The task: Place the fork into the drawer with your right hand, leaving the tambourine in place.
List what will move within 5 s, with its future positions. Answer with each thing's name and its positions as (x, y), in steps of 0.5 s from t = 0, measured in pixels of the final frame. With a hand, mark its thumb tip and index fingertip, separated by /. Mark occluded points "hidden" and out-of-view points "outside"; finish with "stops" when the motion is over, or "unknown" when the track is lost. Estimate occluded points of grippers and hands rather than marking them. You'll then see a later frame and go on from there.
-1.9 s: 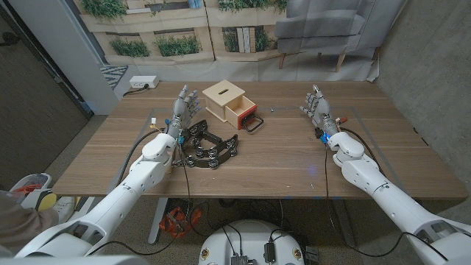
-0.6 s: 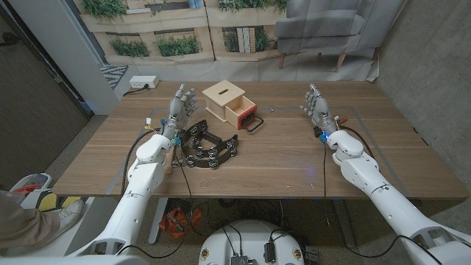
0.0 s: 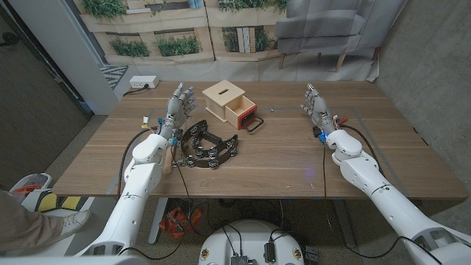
left hand: (181, 83)/(192, 88) (182, 83)/(192, 88) (183, 84)/(193, 88) (184, 85)/(194, 89) (186, 86)/(195, 89) (187, 87)/(196, 90) (189, 87)/(198, 91) (191, 87)/(199, 91) stops
right hand: (308, 84)/(306, 92) (305, 85)/(305, 91) (301, 84)/(304, 90) (299, 85)/(305, 90) (299, 87)/(307, 89) (301, 88)/(312, 89) (303, 89)/(316, 90) (304, 90)/(319, 88) (305, 91)/(319, 87) (307, 92)/(321, 88) (310, 93)/(324, 89)

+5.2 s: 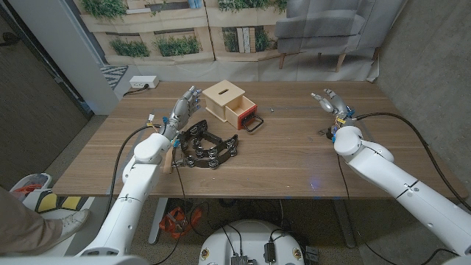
right hand: (311, 93)/(325, 90) (315, 96)/(328, 93) (316, 95)/(330, 93) (315, 93)/(330, 93) (315, 93)/(331, 93) (316, 95)/(334, 93) (317, 95)/(336, 95) stops

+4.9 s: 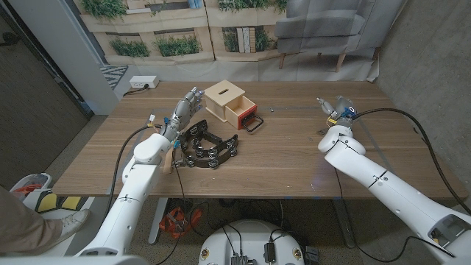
right hand: (317, 98)/(338, 97) (318, 99)/(339, 98) (320, 101)/(341, 100) (321, 103)/(343, 101) (323, 103)/(345, 103) (325, 103)/(347, 103) (326, 104)/(348, 105) (327, 105)/(349, 106) stops

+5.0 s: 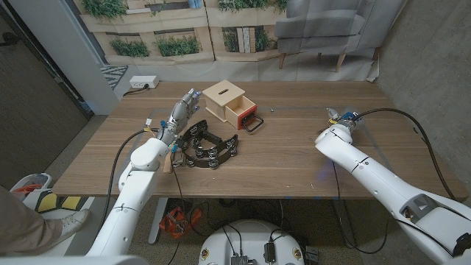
right hand: (327, 108)/(347, 110) (328, 109)/(348, 111) (330, 110)/(348, 112) (329, 111)/(347, 114) (328, 112)/(345, 116) (328, 113)/(344, 117) (328, 114)/(343, 119) (329, 115)/(341, 120) (330, 116)/(341, 121) stops

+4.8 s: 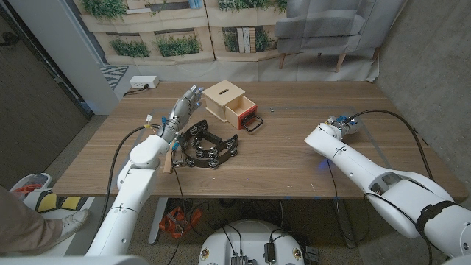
fork with red handle: hidden hidden hidden hidden hidden hidden (340, 130) (345, 127) (348, 124) (349, 121) (349, 116)
right hand: (331, 118)/(340, 122) (332, 119)/(340, 123) (333, 120)/(340, 123) (333, 121)/(340, 124) (334, 122)/(340, 124) (334, 122)/(340, 124) (335, 122)/(341, 122) (336, 121)/(342, 120) (337, 118)/(343, 116) (338, 114)/(344, 112) (337, 110)/(344, 107)

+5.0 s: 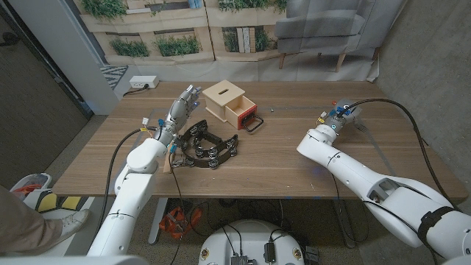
fork with red handle: (349, 116) (349, 113) (350, 110) (350, 107) (350, 105) (348, 100) (345, 94) (341, 88) (337, 83) (334, 79) (330, 75)
right hand: (337, 110)/(344, 107) (337, 107)/(343, 104) (336, 104)/(343, 101) (336, 101)/(343, 98) (335, 99)/(342, 96) (333, 94)/(340, 91) (330, 88)/(336, 85) (327, 84)/(332, 79) (324, 80)/(328, 74) (321, 76)/(325, 70) (317, 73)/(321, 66)

